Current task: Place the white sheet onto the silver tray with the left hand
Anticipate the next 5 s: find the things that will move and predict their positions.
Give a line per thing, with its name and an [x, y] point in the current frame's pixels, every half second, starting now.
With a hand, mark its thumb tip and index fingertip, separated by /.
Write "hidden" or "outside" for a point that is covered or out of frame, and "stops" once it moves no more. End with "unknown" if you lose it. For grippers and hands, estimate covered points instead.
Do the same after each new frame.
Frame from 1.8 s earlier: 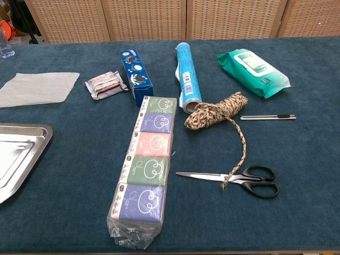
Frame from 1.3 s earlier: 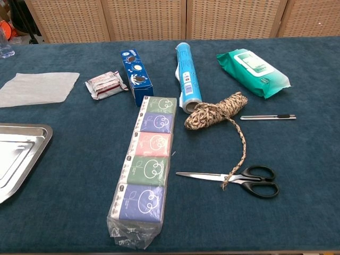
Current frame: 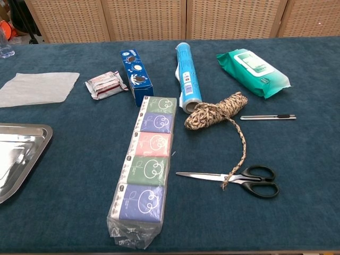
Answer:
left robot hand: outside outside outside [0, 98]/[4, 87] [5, 99]/[12, 94] [13, 96]/[20, 93] [20, 99]/[27, 97] [24, 102]/[32, 101] [26, 104]/[34, 102] [26, 105]/[35, 103] [25, 104]/[31, 103]

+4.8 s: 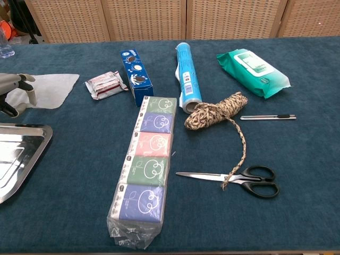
white sheet: [37, 92] [31, 96] [30, 87] [26, 73] [27, 81] [17, 90] [7, 108] [3, 134] [0, 157] [0, 170] [0, 171]
left robot hand: [25, 105]/[34, 104] [24, 103]/[27, 101] [20, 81]/[22, 79] [8, 58]/[11, 55] [10, 60]/[14, 57] outside outside outside outside outside outside

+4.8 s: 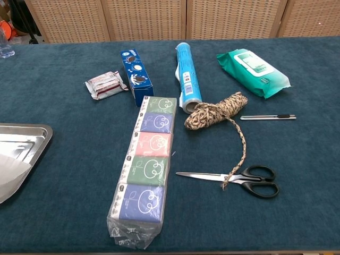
white sheet: [0, 175] [0, 164] [0, 163] [0, 163] [0, 163] [0, 163] [0, 163] [0, 163] [0, 163] [0, 162] [0, 160]

